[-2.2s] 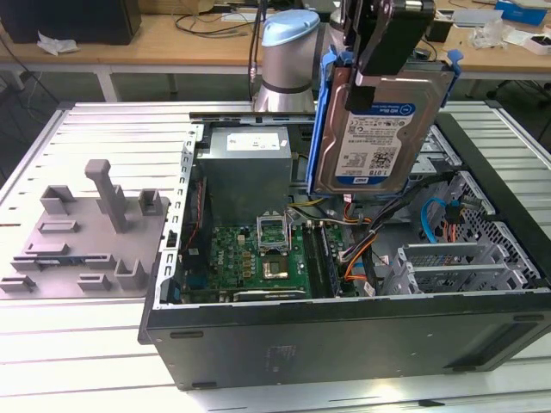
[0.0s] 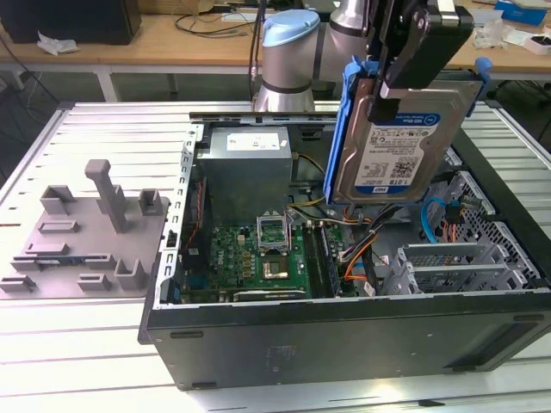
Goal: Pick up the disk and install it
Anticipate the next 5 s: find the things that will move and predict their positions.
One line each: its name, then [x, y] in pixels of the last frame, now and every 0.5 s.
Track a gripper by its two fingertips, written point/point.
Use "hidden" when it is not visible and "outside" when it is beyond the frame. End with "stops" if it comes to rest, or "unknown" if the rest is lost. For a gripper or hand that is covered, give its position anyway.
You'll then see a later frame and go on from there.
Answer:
hard disk in blue caddy: [399, 137] [405, 140] [417, 145] [430, 150] [445, 155] [458, 157] [470, 160] [483, 162] [493, 164] [500, 165] [504, 166]
gripper: [371, 101]/[379, 119] [378, 105]/[386, 124] [388, 110]/[396, 129] [404, 116]/[414, 137] [420, 120]/[431, 141] [433, 122]/[445, 143] [448, 124]/[460, 146] [461, 126]/[474, 148] [470, 128]/[484, 150] [478, 129]/[492, 151] [486, 129]/[501, 151]

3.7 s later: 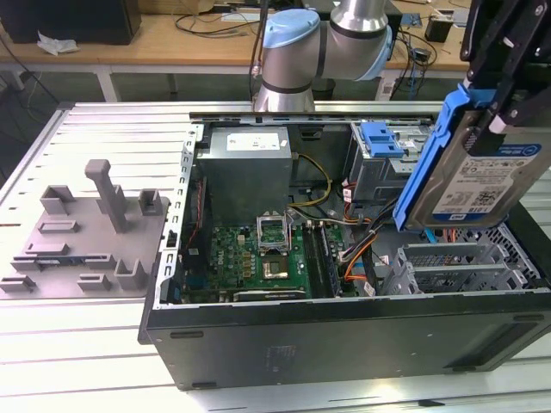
hard disk in blue caddy: [488, 163] [496, 165] [502, 165] [506, 166] [510, 166] [511, 166] stops
gripper: [465, 127]/[478, 149] [474, 129]/[488, 151] [482, 129]/[496, 151] [487, 129]/[502, 151] [489, 129]/[504, 151] [489, 129]/[505, 151] [490, 129]/[505, 151] [490, 130]/[505, 152] stops

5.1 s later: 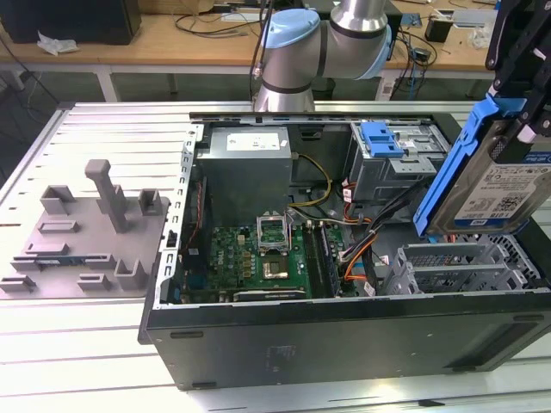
hard disk in blue caddy: [511, 170] [511, 171] [511, 172] [511, 173] [511, 175] [510, 176] [510, 178] [509, 180] stops
gripper: [488, 134]/[503, 156] [488, 135]/[503, 157] [487, 136]/[503, 159] [487, 138]/[502, 160] [487, 140]/[502, 162] [487, 141]/[502, 164] [486, 143]/[501, 165] [486, 145]/[501, 168] stops

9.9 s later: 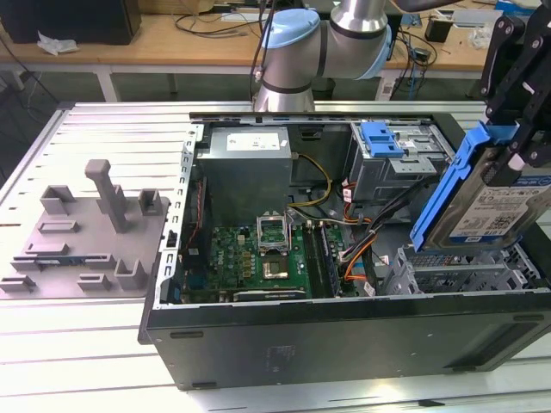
hard disk in blue caddy: [504, 192] [503, 193] [502, 193] [501, 194] [501, 195] [500, 196] [499, 197] [499, 198] stops
gripper: [482, 157]/[496, 180] [480, 158]/[494, 181] [480, 159]/[493, 182] [479, 160]/[492, 183] [478, 161]/[492, 184] [477, 162]/[491, 185] [477, 163]/[491, 186] [477, 164]/[491, 187] stops

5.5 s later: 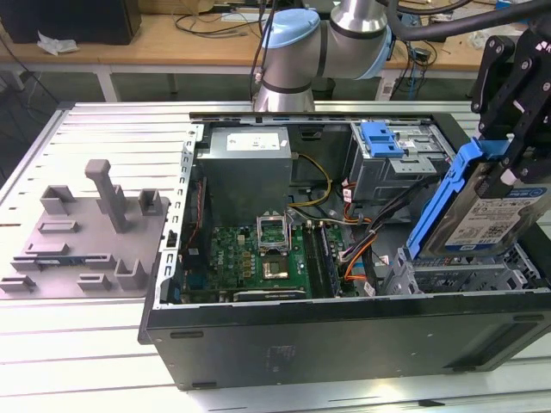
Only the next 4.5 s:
hard disk in blue caddy: [498, 203] [497, 204] [496, 206] [495, 207] [493, 210] [491, 213] [490, 215] [488, 216] [487, 219] [486, 220]
gripper: [475, 170]/[489, 192] [475, 171]/[489, 193] [474, 172]/[488, 195] [473, 174]/[486, 197] [471, 177]/[485, 199] [470, 179]/[483, 202] [469, 182]/[481, 204] [467, 184]/[480, 206] [466, 186]/[479, 208] [465, 188]/[477, 210]

